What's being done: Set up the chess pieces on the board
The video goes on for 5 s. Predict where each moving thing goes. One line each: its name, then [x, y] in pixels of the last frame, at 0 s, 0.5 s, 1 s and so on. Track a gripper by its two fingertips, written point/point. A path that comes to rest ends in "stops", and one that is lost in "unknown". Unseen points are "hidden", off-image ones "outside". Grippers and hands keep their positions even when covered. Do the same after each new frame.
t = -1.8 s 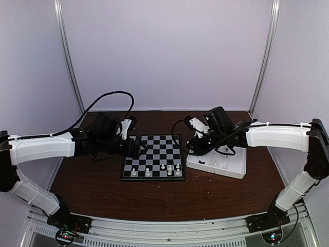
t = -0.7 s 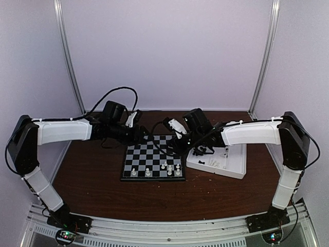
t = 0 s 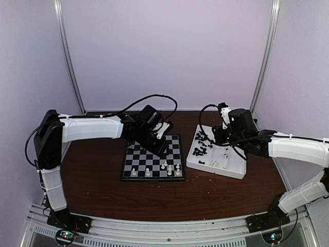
white pawn: [166, 164] [166, 164] [166, 164] [166, 164] hidden hidden hidden [155, 167] stops
robot's left gripper: [163, 151]/[169, 154] [164, 158]/[169, 161] [163, 159]/[168, 162] [164, 160]/[168, 163] [166, 161]/[167, 161] [164, 158]/[165, 158] [156, 161]/[157, 161] [156, 165]/[156, 166] [156, 165]/[157, 166] [153, 161]/[157, 164] [142, 147]/[151, 152]
robot's right gripper: [212, 129]/[218, 128] [217, 131]/[223, 130] [218, 131]/[224, 130] [219, 130]/[225, 129] [219, 130]/[225, 129] [219, 130]/[225, 129] [219, 130]/[225, 129] [219, 130]/[225, 129] [219, 130]/[225, 129] [219, 130]/[225, 129] [228, 136]/[233, 135]

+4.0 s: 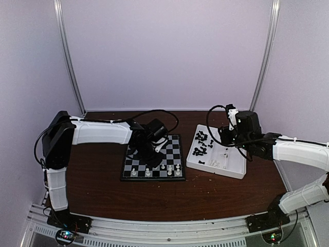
white bishop: [222, 158] [222, 158] [222, 158] [222, 158] [222, 158] [222, 158] [222, 158] [222, 159] [222, 161] [217, 154] [211, 144]
robot's left gripper: [156, 165]/[157, 166] [153, 160]/[157, 163] [141, 147]/[151, 152] [121, 139]/[139, 148] [105, 150]/[122, 159] [101, 153]/[118, 162] [104, 153]/[120, 162] [106, 155]/[121, 164] [106, 155]/[121, 164] [107, 155]/[121, 165] [118, 146]/[132, 150]
robot's right gripper: [219, 130]/[225, 129] [219, 130]/[225, 129] [228, 137]/[233, 136] [220, 150]/[225, 148] [221, 154]/[226, 152] [222, 155]/[225, 153] [221, 156]/[224, 154] [219, 156]/[222, 154] [221, 161]/[225, 159] [222, 153]/[225, 152] [214, 146]/[217, 144]

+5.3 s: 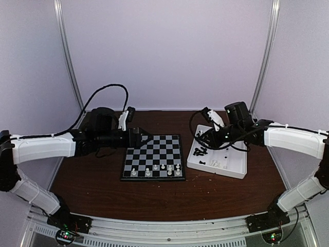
white bishop: [198, 138] [189, 140] [180, 142] [174, 143] [170, 144] [166, 146] [138, 155] [137, 163] [152, 169] [162, 173] [163, 173]
robot's left gripper: [142, 139]/[153, 137] [163, 139]/[170, 134] [172, 138]/[176, 133] [177, 144]/[181, 140] [179, 144]/[179, 143] [165, 142]/[166, 142] [138, 151]/[139, 152] [138, 158]/[139, 158] [157, 170]/[158, 171] [166, 171]/[167, 172] [166, 169]/[167, 170]
robot's right gripper: [199, 139]/[202, 137] [184, 142]/[186, 140] [178, 149]/[179, 147] [176, 150]/[178, 147] [176, 151]/[179, 147] [182, 148]/[193, 136] [198, 136]/[216, 127] [200, 139]/[219, 131] stops

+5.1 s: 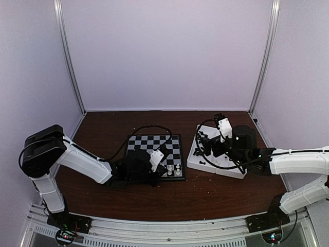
robot's left gripper: [165, 169]/[166, 170] [164, 169]/[165, 170] [165, 170]/[166, 171] [164, 169]/[167, 171] [162, 166]/[166, 170] [136, 141]/[155, 151] [113, 142]/[133, 151] [112, 142]/[132, 152] [116, 145]/[135, 156] [117, 144]/[137, 156] [119, 144]/[139, 156]
robot's right gripper: [201, 139]/[220, 131] [201, 139]/[220, 131] [201, 139]/[220, 131] [201, 139]/[220, 131] [201, 139]/[220, 132] [206, 135]/[223, 131] [220, 142]/[229, 141] [215, 157]/[223, 157] [213, 165]/[220, 165] [216, 160]/[220, 160] [219, 149]/[223, 149]

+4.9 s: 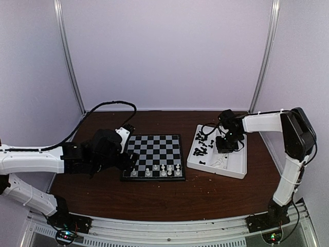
robot's left gripper: [119, 144]/[139, 156] [120, 144]/[139, 155] [120, 144]/[140, 155] [122, 144]/[141, 155] [123, 143]/[142, 155] [125, 143]/[144, 155] [126, 143]/[145, 155] [126, 143]/[145, 155] [126, 143]/[145, 155] [127, 144]/[145, 156] [129, 142]/[148, 155]
robot's right gripper: [219, 151]/[223, 151] [222, 149]/[227, 148] [223, 155]/[227, 155] [221, 157]/[225, 157] [223, 159]/[226, 158] [221, 155]/[226, 153] [213, 161]/[221, 161] [213, 163]/[218, 163] [217, 160]/[219, 160] [215, 163]/[221, 163] [216, 161]/[223, 158]

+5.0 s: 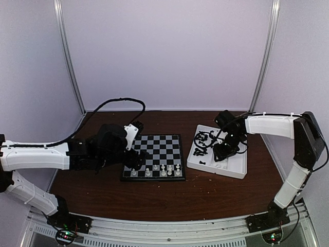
robot's left gripper: [129, 142]/[148, 154] [133, 140]/[151, 154] [134, 141]/[152, 154] [133, 141]/[151, 155] [133, 141]/[150, 154] [133, 141]/[150, 154] [132, 141]/[150, 154] [132, 140]/[150, 154] [133, 141]/[151, 155] [154, 146]/[169, 158] [180, 145]/[193, 157]
robot's right gripper: [215, 161]/[222, 158] [216, 166]/[225, 161] [217, 171]/[224, 167] [220, 162]/[222, 161] [219, 153]/[225, 150] [219, 158]/[226, 160] [214, 159]/[220, 161] [212, 160]/[216, 161] [216, 155]/[220, 156] [211, 144]/[214, 145] [196, 142]/[199, 144]

